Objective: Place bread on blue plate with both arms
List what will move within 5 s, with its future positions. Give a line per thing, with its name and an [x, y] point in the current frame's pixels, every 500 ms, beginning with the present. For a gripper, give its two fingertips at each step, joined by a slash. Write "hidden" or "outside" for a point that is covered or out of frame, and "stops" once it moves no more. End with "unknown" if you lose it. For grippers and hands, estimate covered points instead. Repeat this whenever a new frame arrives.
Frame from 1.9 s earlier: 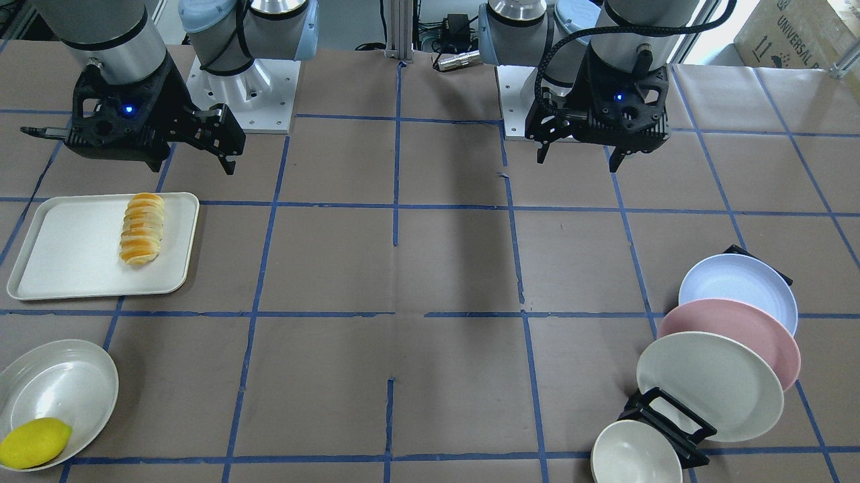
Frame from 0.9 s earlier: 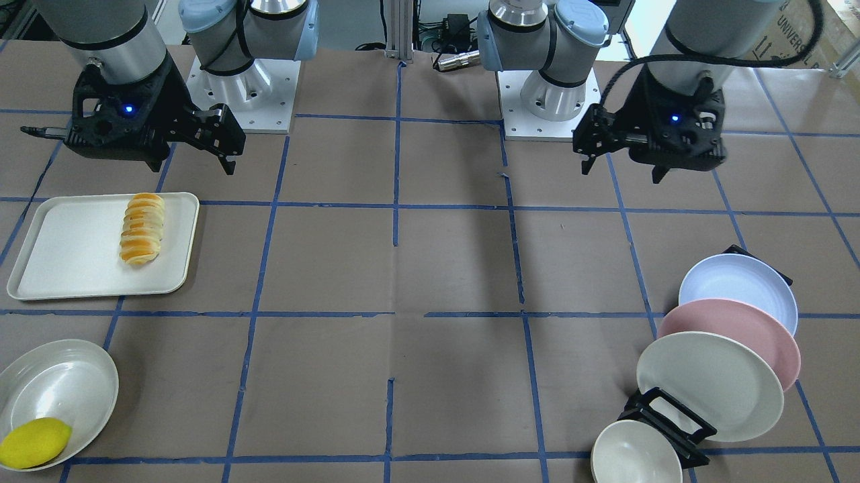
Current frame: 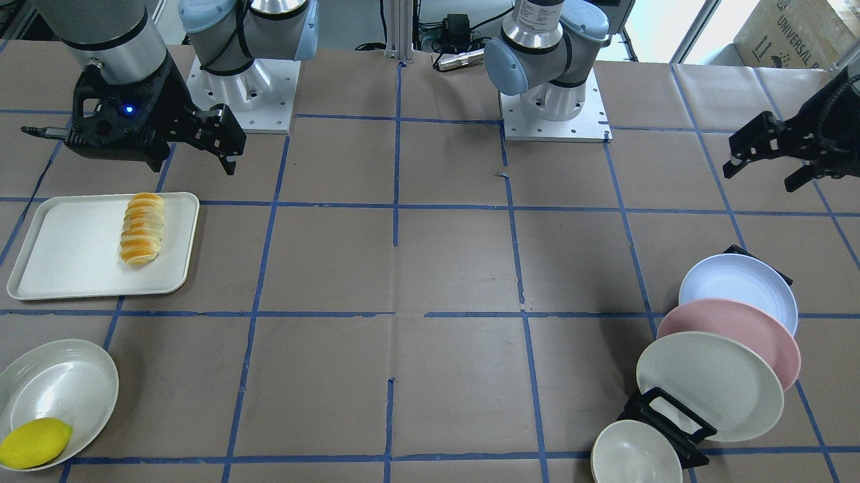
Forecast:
striped bread loaf: [141, 228] [141, 228] [141, 228] [141, 228] [142, 229] [143, 229] [141, 224] [124, 195] [106, 166] [102, 130] [127, 101]
blue plate: [738, 298] [738, 298] [738, 298] [738, 298] [737, 297] [737, 296] [737, 293] [740, 283] [744, 273] [717, 243] [665, 207]
robot's left gripper: [783, 187]/[726, 175] [816, 210]/[768, 196] [838, 258]/[795, 243] [835, 318]/[798, 305] [809, 332]/[776, 319] [790, 332]/[762, 319] [777, 327]/[764, 322] [779, 319]/[775, 318] [786, 300]/[783, 299] [781, 260]/[778, 258] [717, 222]/[713, 220]
robot's right gripper: [230, 171]/[163, 168] [222, 186]/[159, 189] [174, 222]/[120, 235] [162, 223]/[114, 233] [154, 227]/[110, 234] [164, 225]/[125, 231] [159, 227]/[137, 230] [141, 220]/[134, 221] [120, 175]/[113, 176] [74, 113]/[66, 114] [124, 94]/[115, 95]

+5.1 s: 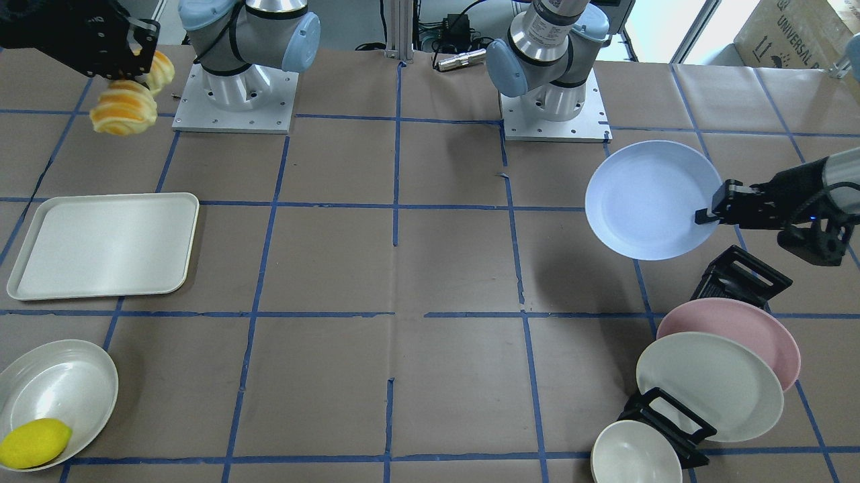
striped bread loaf: [132, 95] [186, 120] [240, 145] [271, 174] [292, 205] [315, 237] [344, 271] [374, 305] [377, 309] [372, 315] [370, 315]
blue plate: [654, 200] [564, 227] [474, 254] [428, 274] [404, 291] [388, 304] [388, 310] stops
robot's left gripper: [697, 220]/[693, 218] [598, 238]/[594, 236] [509, 277]/[505, 275] [462, 296]/[458, 294] [445, 308]/[441, 306] [443, 320]/[430, 315] [516, 312]/[470, 301] [617, 244]/[560, 242] [640, 194]/[574, 191] [605, 167]/[540, 160] [609, 161]/[544, 153]
robot's right gripper: [148, 99]/[140, 99] [237, 131]/[229, 132] [260, 143]/[253, 145] [267, 161]/[260, 163] [288, 189]/[281, 190] [318, 226]/[311, 227] [345, 254]/[339, 256] [376, 294]/[370, 296] [384, 298]/[377, 299] [400, 293]/[360, 302] [398, 295]/[349, 304]

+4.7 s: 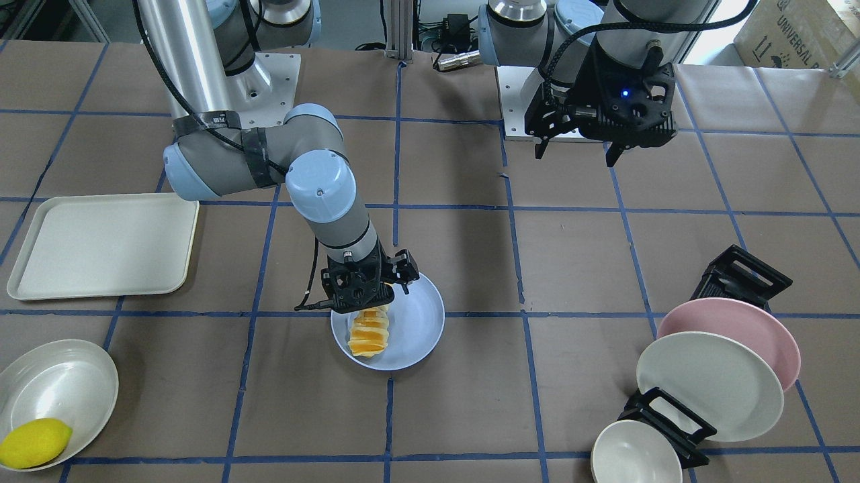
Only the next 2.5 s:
robot's left gripper: [605, 163]/[541, 155] [614, 161]/[549, 154] [625, 160]/[560, 156] stops
robot's right gripper: [403, 291]/[356, 301] [390, 298]/[339, 307] [320, 297]/[258, 303] [252, 242]/[180, 242] [252, 144]/[182, 143] [253, 123]/[184, 122]

